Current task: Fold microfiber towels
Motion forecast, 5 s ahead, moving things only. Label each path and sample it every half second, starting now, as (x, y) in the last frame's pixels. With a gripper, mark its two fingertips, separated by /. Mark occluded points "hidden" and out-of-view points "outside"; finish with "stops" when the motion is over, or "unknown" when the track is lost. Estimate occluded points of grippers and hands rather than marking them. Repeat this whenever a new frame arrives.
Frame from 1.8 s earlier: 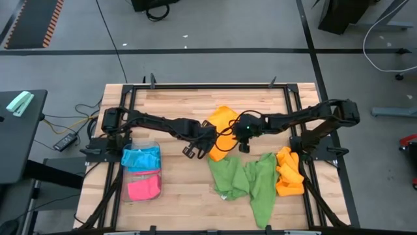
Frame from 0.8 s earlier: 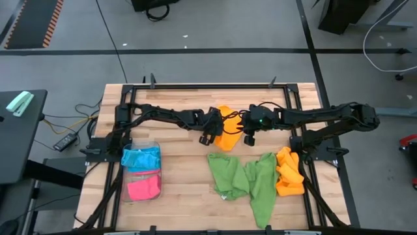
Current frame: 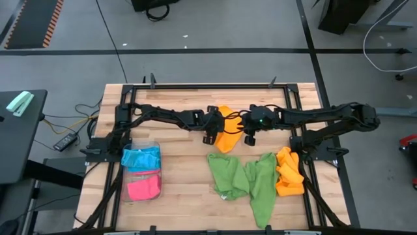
robot's left gripper: (220, 122)/(219, 129) (214, 131)/(212, 137) (219, 140)/(216, 147) (222, 142)/(222, 142) (232, 136)/(232, 136) (235, 133)/(235, 134) (234, 130)/(234, 138) (224, 118)/(223, 124) (225, 121)/(224, 127) (220, 119)/(219, 125) (220, 121)/(219, 125)

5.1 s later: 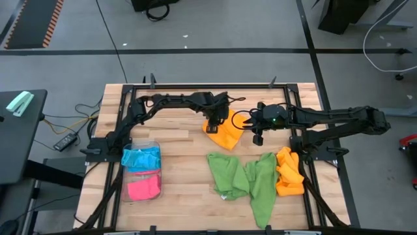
robot's left gripper: (219, 119)/(219, 124) (220, 117)/(219, 123) (219, 120)/(218, 126) (219, 123)/(219, 124) (218, 119)/(218, 119) (213, 115)/(213, 115) (215, 112)/(214, 118) (227, 126)/(227, 131) (233, 129)/(233, 133) (235, 130)/(235, 133) (236, 124)/(236, 131)
robot's right gripper: (243, 127)/(243, 123) (244, 129)/(244, 125) (243, 128)/(243, 124) (242, 128)/(243, 124) (242, 128)/(243, 124) (242, 128)/(243, 124) (242, 128)/(243, 124) (242, 133)/(243, 130) stops

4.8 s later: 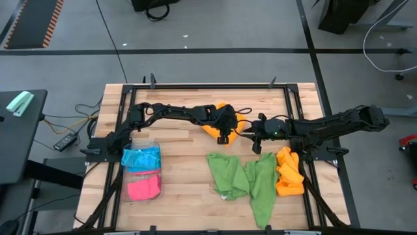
robot's left gripper: (233, 128)/(233, 132) (229, 121)/(230, 128) (229, 128)/(229, 132) (235, 135)/(235, 135) (236, 134)/(235, 139) (238, 128)/(237, 136) (229, 114)/(229, 120) (225, 117)/(224, 123) (221, 126)/(220, 130) (216, 127)/(216, 129) (206, 124)/(206, 126)
robot's right gripper: (242, 135)/(243, 131) (242, 134)/(243, 131) (242, 134)/(242, 131) (242, 134)/(242, 131) (242, 134)/(242, 131) (242, 134)/(242, 131) (245, 130)/(247, 126) (243, 117)/(247, 113) (238, 120)/(242, 115) (238, 123)/(242, 117) (239, 127)/(240, 125)

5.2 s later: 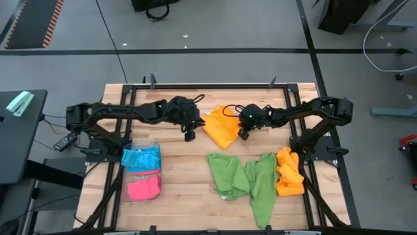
orange microfiber towel: (222, 127) (230, 121) (238, 117) (235, 123) (231, 128) (228, 132) (226, 134) stops
robot's left gripper: (205, 123)/(205, 125) (204, 123)/(205, 126) (203, 124)/(204, 126) (203, 124)/(203, 127) (210, 128)/(210, 130) (216, 129)/(217, 131) (217, 130)/(217, 132) (216, 130)/(217, 132) (218, 128)/(218, 130) (220, 128)/(221, 130) (210, 127)/(210, 129)
robot's right gripper: (240, 126)/(240, 126) (251, 111)/(251, 111) (249, 116)/(249, 116) (245, 127)/(245, 127) (240, 135)/(241, 135) (236, 139)/(236, 139) (230, 144)/(231, 144) (226, 151)/(226, 145) (231, 141)/(232, 135) (229, 134)/(230, 128) (222, 129)/(222, 123)

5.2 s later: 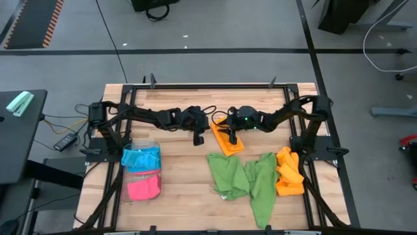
robot's right gripper: (218, 130)/(218, 124) (217, 132)/(218, 126) (219, 130)/(220, 124) (223, 146)/(222, 140) (221, 150)/(221, 144) (226, 148)/(225, 142) (241, 156)/(238, 146) (240, 153)/(234, 142) (235, 152)/(231, 145) (232, 150)/(232, 150) (234, 152)/(234, 152)

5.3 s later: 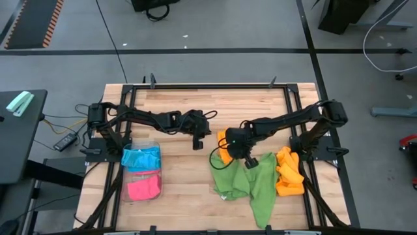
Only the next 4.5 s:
robot's left gripper: (211, 133)/(211, 134) (211, 133)/(211, 135) (212, 132)/(212, 134) (212, 137)/(212, 139) (212, 137)/(212, 139) (216, 140)/(216, 142) (215, 143)/(215, 143) (220, 145)/(220, 149) (219, 146)/(220, 152) (219, 146)/(219, 153)
robot's right gripper: (236, 158)/(236, 158) (239, 162)/(239, 161) (237, 162)/(236, 162) (234, 155)/(234, 155) (232, 147)/(231, 147) (232, 144)/(232, 144) (232, 144)/(232, 144) (231, 144)/(231, 144) stops

